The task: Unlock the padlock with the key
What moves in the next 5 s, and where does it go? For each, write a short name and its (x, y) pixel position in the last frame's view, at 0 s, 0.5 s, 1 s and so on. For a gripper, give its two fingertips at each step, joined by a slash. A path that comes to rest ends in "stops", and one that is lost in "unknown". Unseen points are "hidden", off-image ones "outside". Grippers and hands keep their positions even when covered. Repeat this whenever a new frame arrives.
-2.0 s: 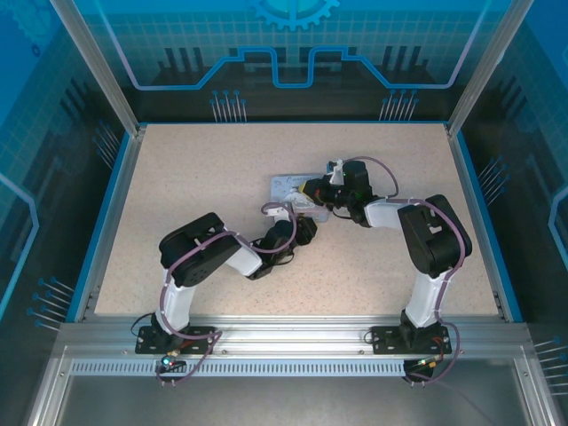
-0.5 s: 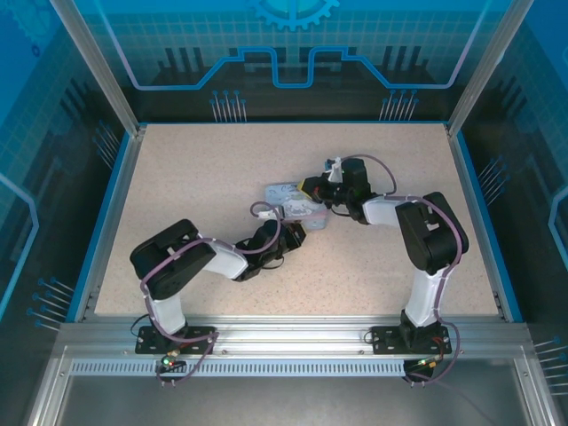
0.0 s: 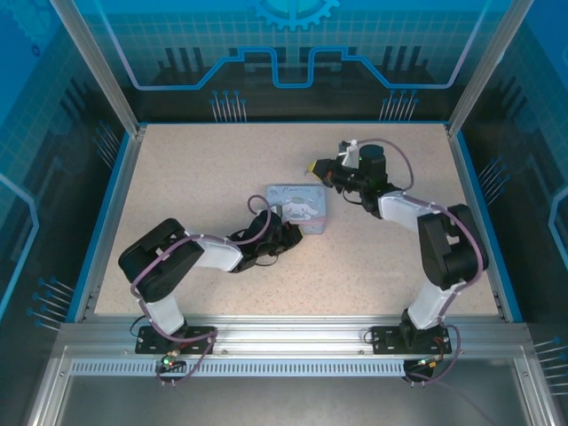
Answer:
small metal key: (306, 171) (320, 212) (324, 236) (318, 232) (314, 229) (314, 225) (314, 222) (312, 220) stops
robot's left gripper: (299, 235)/(300, 234) (299, 231)/(300, 230) (301, 225)/(302, 224) (303, 218)/(303, 217) (300, 220)/(301, 219) (302, 214)/(303, 213) stops
robot's right gripper: (309, 168)/(309, 169) (326, 211)/(326, 211) (327, 235)/(327, 235) (321, 231)/(321, 232) (318, 228)/(318, 228) (318, 223)/(318, 223) (318, 222)/(318, 222) (316, 218)/(316, 219) stops

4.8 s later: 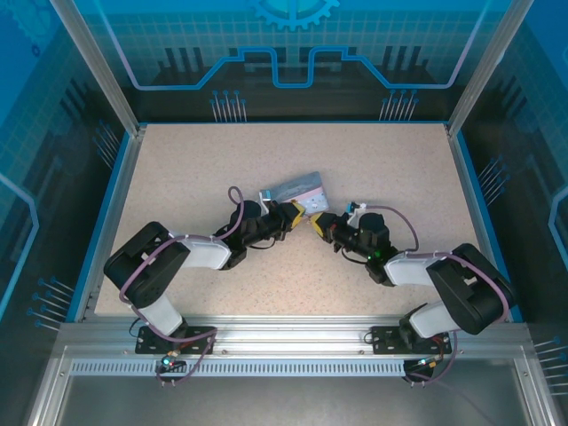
light blue cartoon tin box: (296, 199) (296, 198) (293, 195) (292, 194) (288, 191) (285, 187) (287, 188) (288, 189) (290, 191) stops
small metal key: (309, 218) (308, 217) (305, 214) (303, 211) (299, 209) (297, 210) (299, 211) (300, 212) (301, 215) (303, 219) (302, 220)
robot's right gripper: (313, 218)/(313, 218) (312, 216)/(312, 216) (308, 214)/(308, 214) (306, 211)/(306, 211) (302, 209)/(302, 209) (299, 210)/(299, 210) (298, 209)/(298, 211) (298, 208)/(303, 221) (304, 208)/(317, 215) (311, 222)/(319, 216) (306, 229)/(313, 223)

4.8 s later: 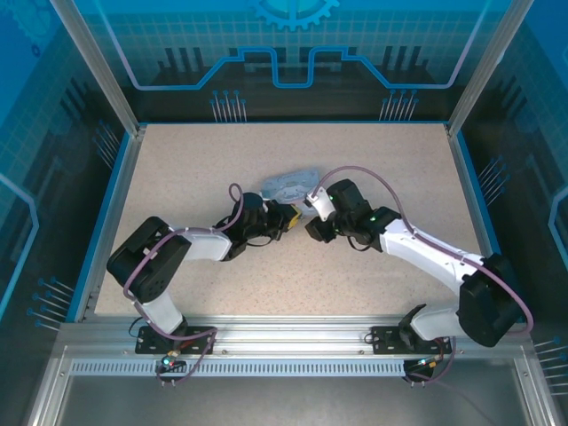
robot's right gripper: (309, 226)/(316, 219) (304, 231)/(310, 224) (302, 230)/(308, 224) (303, 226)/(303, 225) (300, 220)/(307, 214) (302, 227)/(311, 217) (304, 227)/(313, 217) (302, 220)/(307, 215) (303, 219)/(303, 219) (301, 219)/(307, 215) (311, 215)/(321, 211)

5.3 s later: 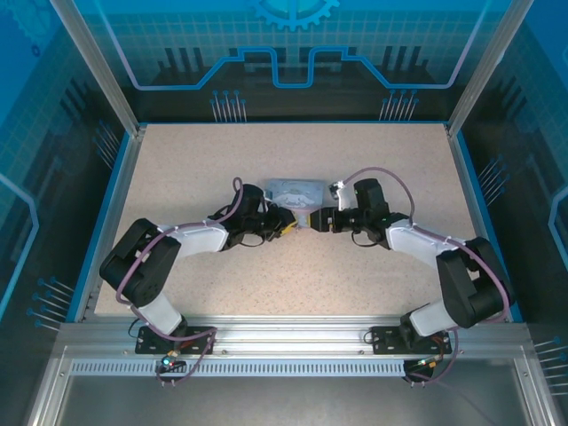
light blue cartoon tin box: (296, 203) (292, 200) (289, 197) (288, 196) (288, 196) (288, 196) (287, 196) (287, 196) (288, 196) (289, 197) (294, 199)
robot's left gripper: (294, 225)/(297, 222) (290, 241)/(302, 230) (279, 236)/(299, 222) (267, 226)/(288, 212) (263, 223)/(283, 208) (259, 221)/(279, 205) (257, 219)/(276, 202) (255, 218)/(274, 201) (250, 218)/(271, 202) (242, 212)/(267, 200) (249, 214)/(276, 206)
robot's right gripper: (308, 220)/(318, 219) (304, 224)/(315, 225) (300, 210)/(311, 211) (305, 217)/(317, 217) (299, 231)/(309, 229) (294, 226)/(304, 224) (294, 229)/(302, 227) (298, 229)/(300, 229) (301, 229)/(302, 229) (302, 230)/(303, 230) (307, 231)/(308, 232)

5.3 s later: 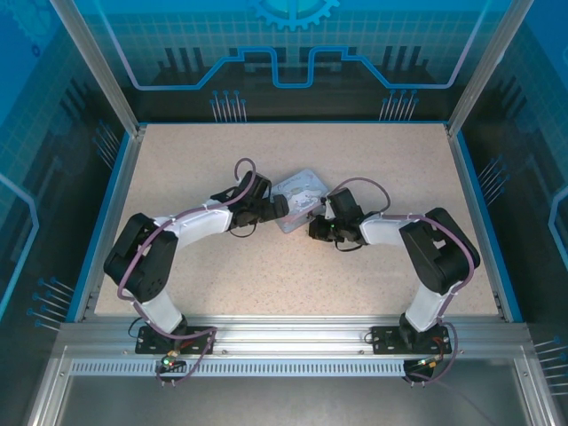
small blue padlock: (312, 222) (313, 223) (316, 219) (323, 209) (334, 207) (341, 215) (355, 221) (371, 227) (377, 230) stops
small metal key: (308, 233) (307, 234) (309, 232) (318, 220) (327, 217) (334, 226) (347, 231) (361, 235) (367, 236) stops
robot's left gripper: (254, 216)/(281, 209) (257, 216)/(285, 209) (261, 215)/(287, 208) (266, 215)/(290, 208) (266, 215)/(291, 208) (263, 217)/(290, 209) (254, 210)/(283, 203) (248, 207)/(277, 200) (233, 202)/(263, 194) (197, 195)/(231, 191) (172, 199)/(206, 196)
robot's right gripper: (311, 231)/(312, 232) (309, 230)/(310, 231) (314, 223)/(315, 223) (319, 213)/(320, 213) (333, 209)/(334, 210) (339, 219)/(340, 219) (360, 229)/(361, 230) (371, 232)/(375, 236) (381, 218)/(395, 240) (398, 185)/(420, 205) (391, 199)/(422, 207)

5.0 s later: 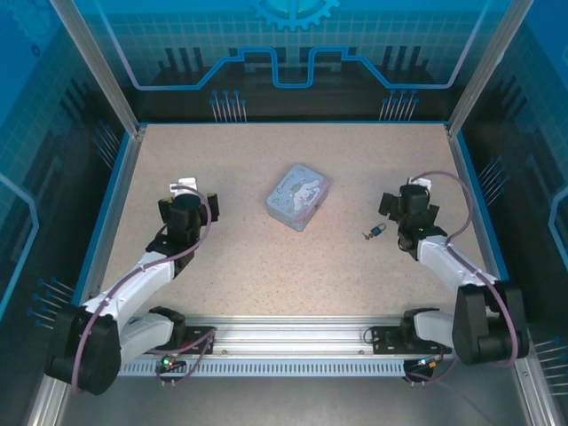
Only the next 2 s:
robot's right gripper: (392, 198)/(423, 206) (380, 201)/(412, 203) (372, 200)/(403, 199) stops

